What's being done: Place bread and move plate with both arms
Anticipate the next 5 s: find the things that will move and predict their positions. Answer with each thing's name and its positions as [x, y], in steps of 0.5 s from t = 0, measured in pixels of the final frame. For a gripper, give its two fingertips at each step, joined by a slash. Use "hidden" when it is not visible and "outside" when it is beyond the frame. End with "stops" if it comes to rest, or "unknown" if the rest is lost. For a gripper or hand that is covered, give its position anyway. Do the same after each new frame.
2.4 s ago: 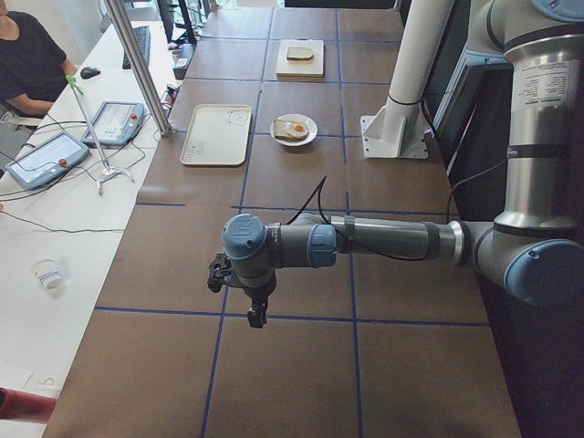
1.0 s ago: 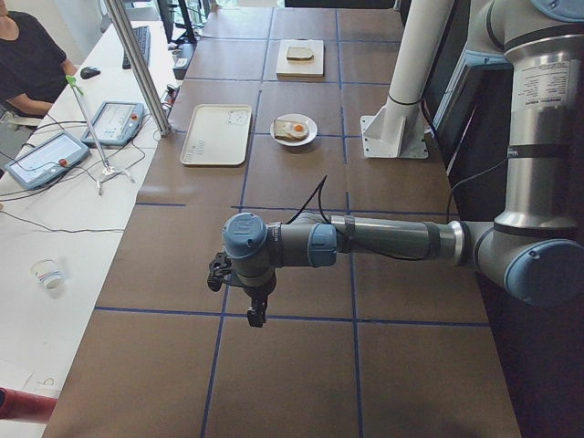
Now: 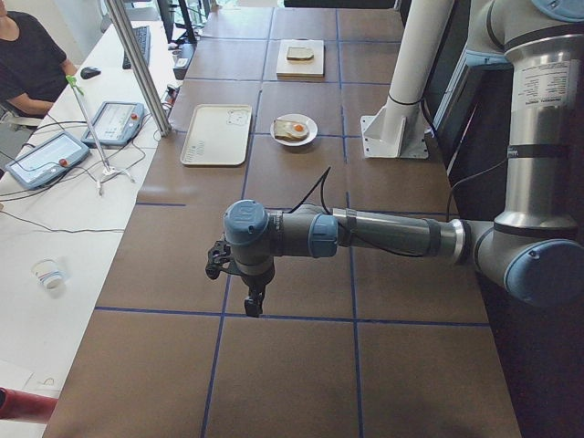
plain bread slice: [299, 54] [299, 54] [299, 54] [299, 54] [299, 54] [299, 54] [299, 54] [299, 55] [297, 56] [284, 53] [279, 67]
robot's right gripper: [286, 9]/[288, 4] [289, 31]/[293, 26] [297, 47]/[300, 40] [300, 53]/[302, 46] [298, 56]/[300, 49] [298, 56]/[300, 50] [299, 55]/[299, 54] [299, 55]/[299, 54] [296, 51]/[296, 51] [283, 46]/[283, 46] [270, 44]/[270, 44]

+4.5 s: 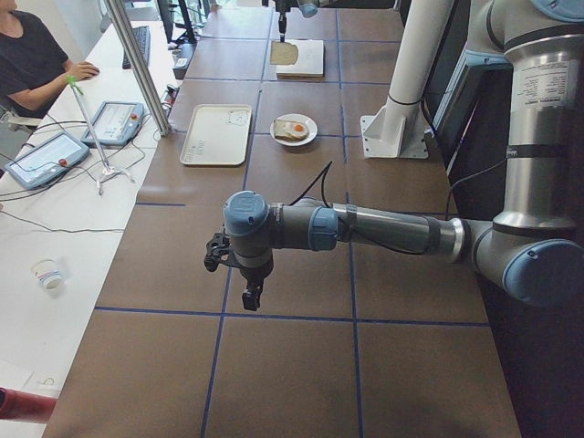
plain bread slice: [284, 53] [279, 67] [275, 81] [273, 95] [281, 109] [290, 123] stops
robot's left gripper: [257, 306]/[266, 274] [256, 306]/[265, 274] [257, 307]/[266, 275] [257, 308]/[265, 276] [256, 308]/[265, 276] [257, 308]/[266, 276] [256, 308]/[265, 276] [256, 305]/[265, 273] [247, 274]/[253, 244] [247, 231]/[251, 203] [252, 196]/[251, 170]
robot's right gripper: [282, 46]/[282, 46] [269, 44]/[269, 44] [264, 57]/[264, 57] [273, 88]/[273, 88] [286, 109]/[286, 109] [292, 113]/[292, 113] [291, 115]/[291, 115] [286, 111]/[286, 112] [261, 87]/[264, 86] [249, 70]/[249, 63] [255, 42]/[253, 32]

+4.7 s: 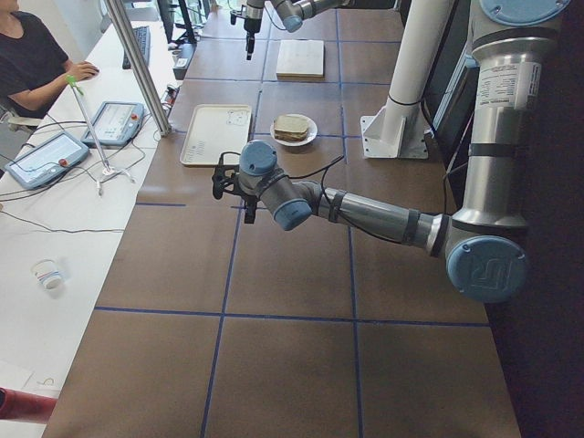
plain bread slice: [291, 125] [291, 125] [291, 125] [291, 125] [291, 125] [291, 125] [291, 125] [291, 125] [291, 125] [288, 121] [282, 114]
round white plate: [294, 130] [294, 130] [294, 130] [294, 130] [294, 130] [294, 130] [294, 130] [294, 130] [294, 130] [291, 126] [286, 118]
bread slice with fried egg: [291, 130] hidden hidden [291, 130] [291, 130] [291, 130] [291, 130] [291, 130] [291, 130] [288, 127] [283, 119]
robot's left gripper: [249, 217]/[251, 190] [256, 187]/[254, 162] [270, 158]/[263, 135] [288, 154]/[282, 132] [296, 151]/[291, 134] [295, 149]/[292, 139] [298, 149]/[295, 140] [301, 148]/[298, 140] [300, 148]/[298, 141] [299, 144]/[298, 142] [297, 133]/[297, 132]
robot's right gripper: [250, 62]/[249, 54] [259, 33]/[257, 25] [266, 20]/[265, 14] [269, 14]/[269, 8] [272, 14]/[273, 8] stops

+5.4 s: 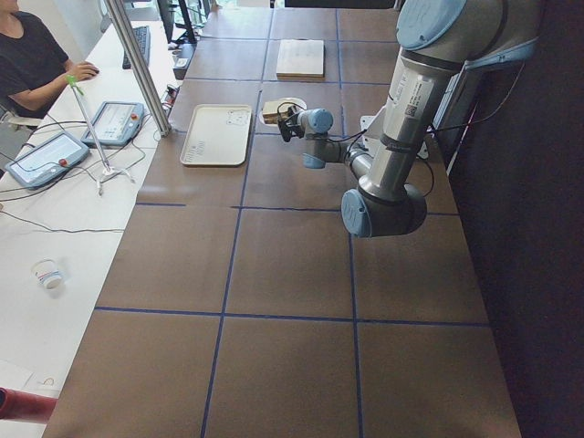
plain bread slice: [278, 109] [249, 111] [220, 114] [214, 124] stops
round white plate: [283, 113] [253, 116] [223, 120] [218, 129] stops
bread slice with fried egg: [279, 114] [250, 117] [221, 121] [216, 130] stops
robot's left gripper: [289, 124]/[289, 123] [263, 117]/[263, 116] [236, 129]/[236, 128] [229, 140]/[228, 139] [235, 145]/[227, 132] [241, 148]/[230, 129] [237, 175]/[231, 153] [226, 226]/[227, 201] [227, 287]/[235, 258] [250, 318]/[259, 286] [265, 329]/[274, 297]
robot's right gripper: [273, 12]/[274, 6] [273, 12]/[274, 6] [272, 12]/[273, 6] [272, 11]/[273, 5] [272, 12]/[273, 6] [273, 12]/[273, 6] [274, 12]/[275, 5] [277, 9]/[278, 3] [282, 7]/[283, 1] [289, 8]/[290, 2] [295, 9]/[296, 3]

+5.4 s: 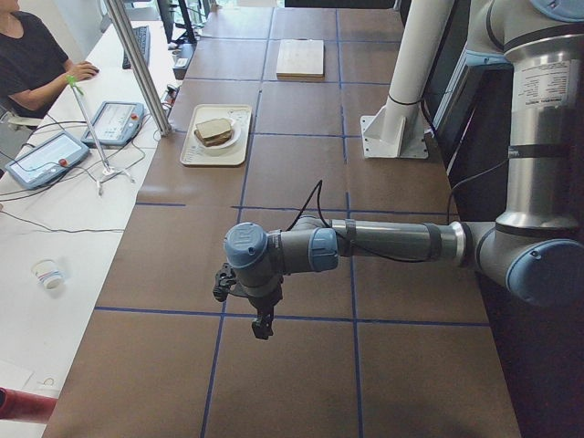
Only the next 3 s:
robot's left gripper: [270, 333]/[279, 301] [271, 334]/[280, 301] [279, 332]/[286, 299] [279, 324]/[285, 291] [276, 329]/[282, 296] stops

